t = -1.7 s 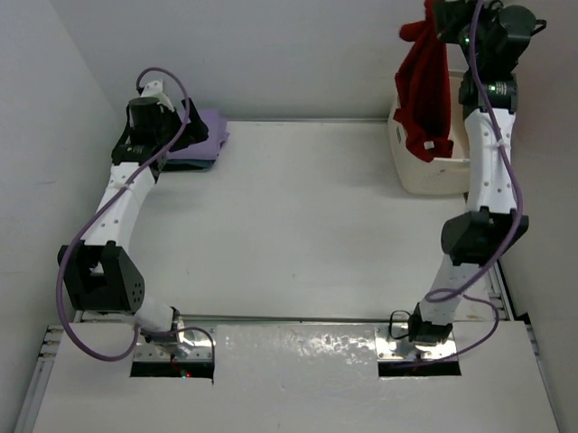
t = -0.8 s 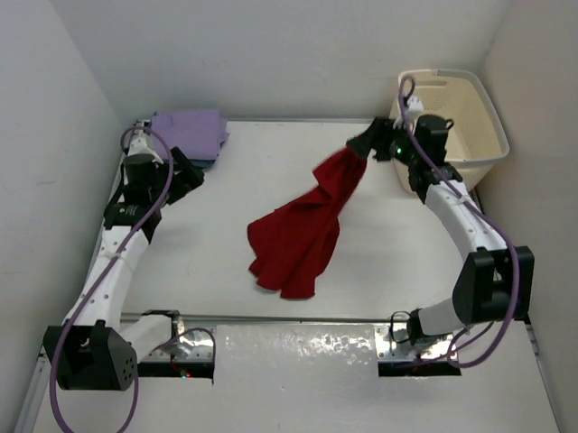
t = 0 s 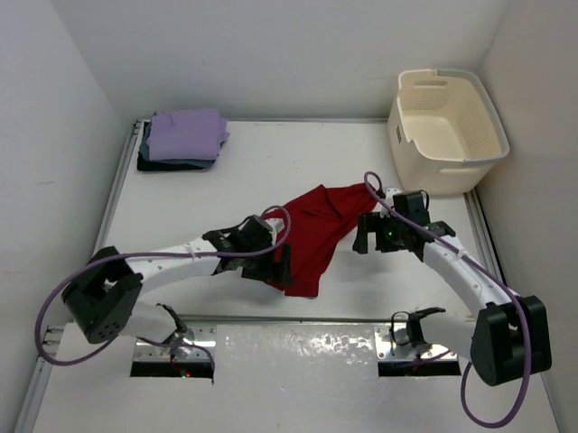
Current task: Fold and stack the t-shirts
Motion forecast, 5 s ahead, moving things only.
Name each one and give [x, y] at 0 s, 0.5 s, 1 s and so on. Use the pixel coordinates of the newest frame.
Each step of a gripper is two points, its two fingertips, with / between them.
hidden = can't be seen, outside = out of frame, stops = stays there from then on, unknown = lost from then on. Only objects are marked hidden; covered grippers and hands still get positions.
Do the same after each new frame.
red t-shirt: [305, 235] [305, 235] [305, 235] [307, 224] [309, 204] [313, 190] [323, 210] [333, 230] [332, 239] [326, 243] [320, 229]
robot's left gripper: [268, 280]/[291, 283] [270, 284]/[288, 286] [274, 282]/[276, 282] [277, 271]/[279, 271] [259, 213]/[260, 213] [177, 108]/[179, 107] [60, 90]/[62, 88] [165, 152]/[167, 151] [180, 225]/[208, 206] [228, 226]/[257, 217] [242, 223]/[268, 213]
robot's right gripper: [354, 247]/[382, 244] [341, 261]/[367, 254] [328, 286]/[350, 271] [300, 292]/[314, 278] [338, 233]/[338, 233] [442, 135]/[442, 135] [515, 94]/[516, 94] [451, 97]/[452, 97] [367, 149]/[399, 140] [360, 247]/[391, 241] [350, 227]/[379, 224]

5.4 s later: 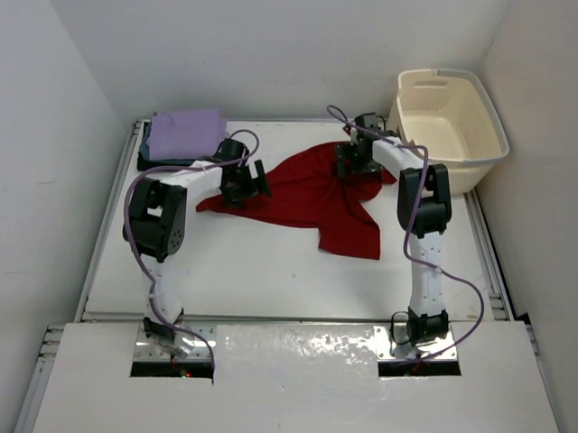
red t-shirt: [316, 191] [319, 189] [319, 189] [319, 189] [319, 189] [314, 182] [305, 167] [283, 145] [272, 232] [280, 234] [290, 224]
robot's left gripper: [244, 205]/[270, 196] [184, 216]/[207, 197] [189, 219]/[201, 206] [199, 208]/[201, 205] [200, 205]/[201, 204] [208, 200]/[209, 199] [188, 132]/[189, 131] [81, 76]/[82, 75] outside [132, 112]/[134, 111] [196, 162]/[197, 162]
robot's right gripper: [342, 178]/[368, 173] [336, 193]/[365, 182] [349, 224]/[378, 215] [357, 241]/[387, 233] [355, 259]/[384, 254] [369, 249]/[370, 249] [401, 153]/[403, 153] [494, 83]/[496, 83] outside [430, 75]/[431, 74] [369, 141]/[370, 141]

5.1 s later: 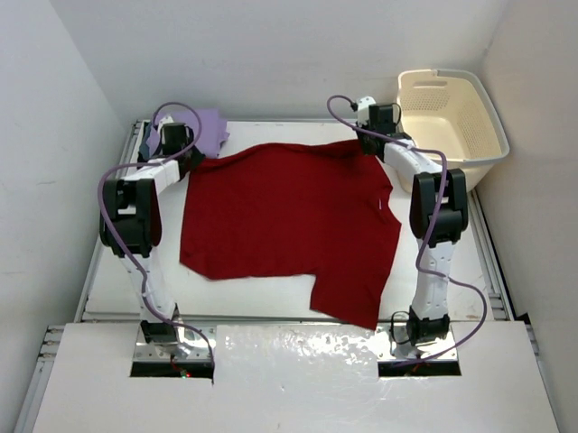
red t-shirt: [294, 221] [295, 227] [296, 232] stops
robot's left gripper: [198, 157]/[199, 156] [193, 160]/[194, 160] [186, 175]/[187, 174] [186, 188]/[187, 188] [171, 211]/[197, 193] [198, 194]/[223, 178] [202, 200]/[226, 185] [201, 199]/[225, 184] [193, 181]/[218, 163] [180, 271]/[204, 249] [184, 273]/[209, 252]
robot's right gripper: [367, 144]/[368, 144] [375, 157]/[376, 156] [385, 187]/[386, 187] [382, 227]/[388, 227] [366, 209]/[395, 208] [363, 186]/[387, 185] [383, 185]/[384, 185] [381, 189]/[397, 189] [348, 197]/[377, 192] [340, 275]/[365, 258] [353, 294]/[381, 278]

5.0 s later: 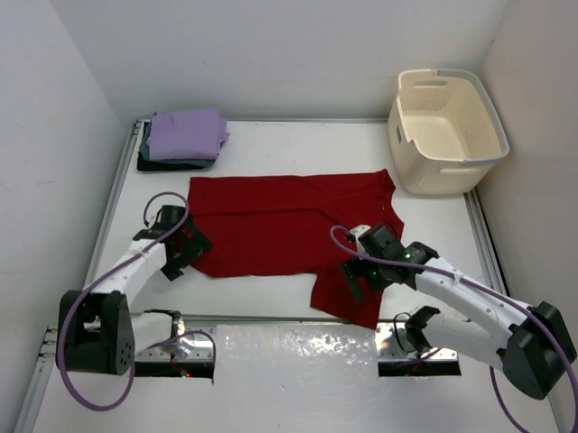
red t-shirt: [297, 235] [297, 235] [296, 237] [294, 237] [294, 237] [294, 237] [295, 237] [296, 235] [295, 230] [292, 220] [289, 212]
robot's left gripper: [183, 272]/[208, 251] [188, 268]/[213, 253] [188, 281]/[200, 274] [187, 283]/[192, 279] [187, 288]/[193, 282] [191, 283]/[192, 282] [192, 282]/[193, 281] [197, 267]/[198, 266] [197, 259]/[198, 258] [193, 235]/[194, 234] [187, 220]/[188, 219]
robot's right gripper: [353, 294]/[381, 278] [357, 295]/[385, 280] [358, 293]/[387, 278] [356, 296]/[384, 281] [354, 304]/[382, 289] [355, 323]/[376, 303] [357, 319]/[367, 309] [361, 310]/[362, 310] [362, 273]/[363, 272] [364, 226]/[365, 226] [367, 196]/[367, 196]

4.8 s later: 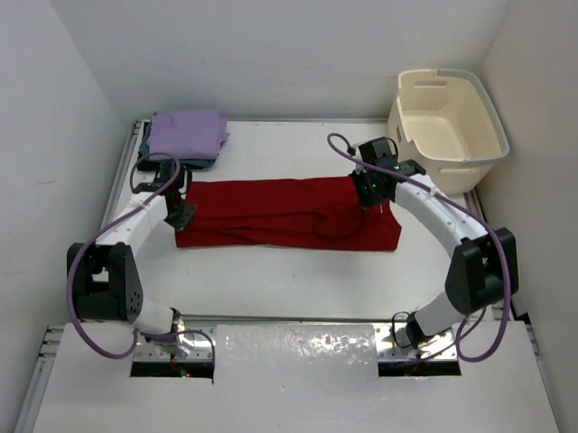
red t-shirt: [289, 213] [289, 210] [289, 209] [289, 209] [289, 209] [288, 208] [286, 207] [286, 207] [284, 207] [280, 220] [281, 229]
robot's left gripper: [187, 224]/[188, 223] [189, 209]/[190, 208] [186, 214]/[200, 200] [171, 201]/[193, 179] [172, 206]/[195, 185] [169, 204]/[192, 183] [169, 202]/[194, 182] [187, 194]/[214, 178] [198, 221]/[225, 207] [236, 284]/[267, 273] [249, 296]/[283, 285]
robot's right gripper: [364, 204]/[365, 204] [367, 185]/[368, 184] [355, 173]/[365, 169] [345, 194]/[373, 186] [329, 208]/[355, 206] [321, 210]/[346, 209] [303, 176]/[327, 178] [318, 177]/[346, 176] [344, 213]/[373, 211] [310, 167]/[335, 164] [295, 158]/[319, 154]

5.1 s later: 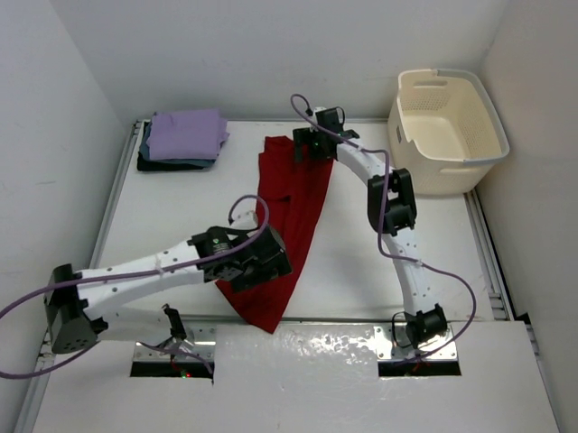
red t-shirt: [281, 230] [281, 230] [280, 227] [301, 196] stops
robot's left gripper: [253, 284]/[288, 272] [214, 244]/[244, 224] [205, 240]/[234, 223] [216, 243]/[245, 230] [239, 253]/[268, 246] [248, 267]/[272, 261] [261, 267]/[269, 265] [266, 268]/[267, 267] [266, 268]/[267, 268] [263, 295]/[264, 295] [281, 246]/[282, 246]
robot's right gripper: [295, 159]/[320, 155] [276, 198]/[303, 188] [281, 205]/[309, 199] [301, 167]/[326, 162] [297, 166]/[322, 157] [322, 252]/[349, 247] [322, 269]/[348, 270] [322, 268]/[337, 271] [326, 274]/[327, 274] [329, 293]/[330, 293] [328, 252]/[328, 252]

